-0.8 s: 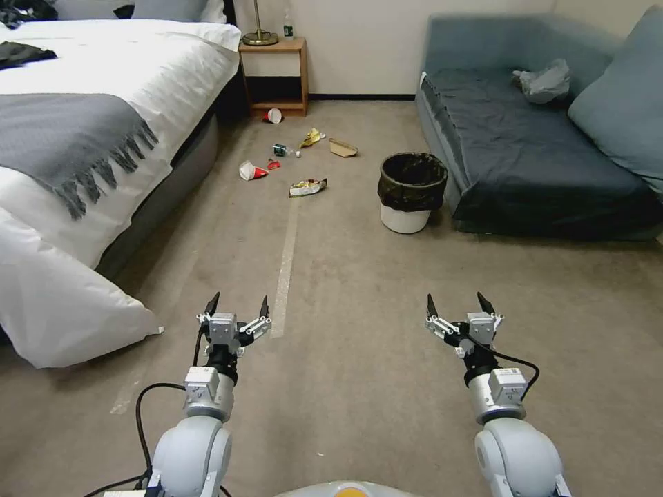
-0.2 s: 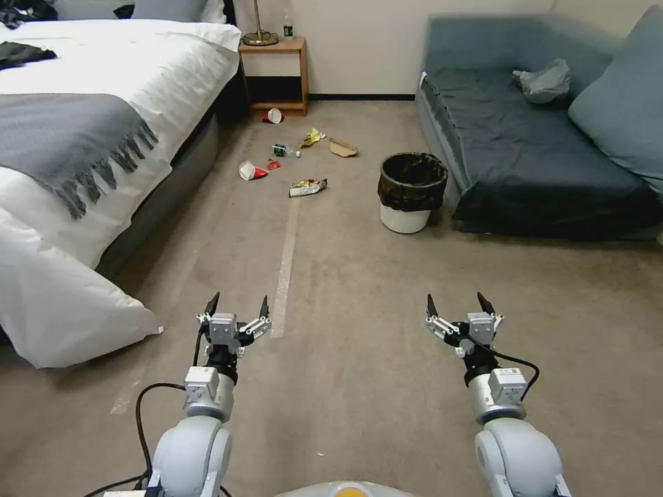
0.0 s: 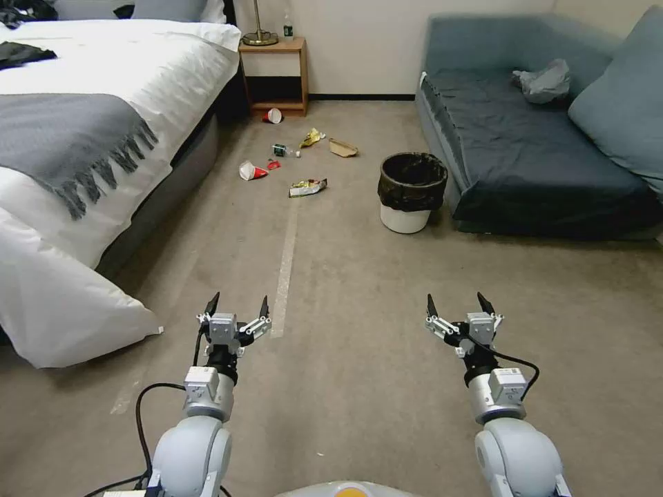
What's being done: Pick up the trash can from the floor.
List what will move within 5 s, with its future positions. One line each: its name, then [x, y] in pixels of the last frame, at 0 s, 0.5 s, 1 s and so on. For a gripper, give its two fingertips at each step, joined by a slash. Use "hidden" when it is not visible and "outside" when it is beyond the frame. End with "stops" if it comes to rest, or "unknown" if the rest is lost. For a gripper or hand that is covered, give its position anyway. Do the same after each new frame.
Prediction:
white trash can with black liner: [411, 192] [411, 192] [411, 192] [411, 192] [404, 191] [377, 189] [362, 187] [362, 189] [363, 198] [365, 213] [366, 227]
robot's left gripper: [220, 294]/[267, 296] [220, 294]/[267, 296] [246, 300]/[293, 300] stops
robot's right gripper: [479, 290]/[430, 291] [479, 290]/[430, 291] [478, 327]/[428, 330] [481, 317]/[431, 318] [479, 317]/[429, 319] [480, 313]/[430, 316] [478, 310]/[428, 315] stops

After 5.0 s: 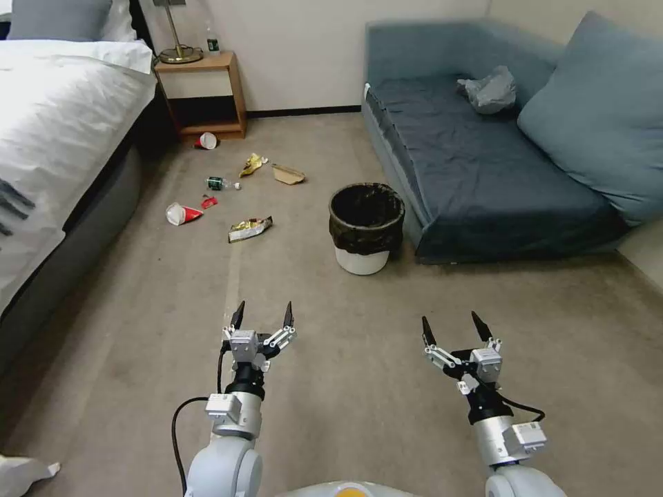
white trash can with black liner: [366, 227] [367, 244] [370, 266] [373, 289] [375, 309] [376, 317] [376, 317] [377, 317] [377, 319] [372, 334] [360, 327]
robot's left gripper: [245, 302]/[291, 302] [249, 303]/[295, 302] [254, 303]/[300, 303] [257, 298]/[303, 299] [258, 296]/[303, 297] [283, 300]/[323, 293] [307, 317]/[343, 306] [328, 322]/[358, 313] [333, 320]/[346, 316] [323, 313]/[325, 313] [295, 304]/[297, 303]
robot's right gripper: [474, 310]/[425, 314] [476, 311]/[427, 315] [479, 308]/[430, 312] [477, 304]/[429, 307] [479, 295]/[429, 300] [479, 296]/[429, 302] [482, 301]/[431, 306] [476, 305]/[425, 312] [481, 305]/[429, 313] [483, 304]/[432, 312] [490, 293]/[438, 299]

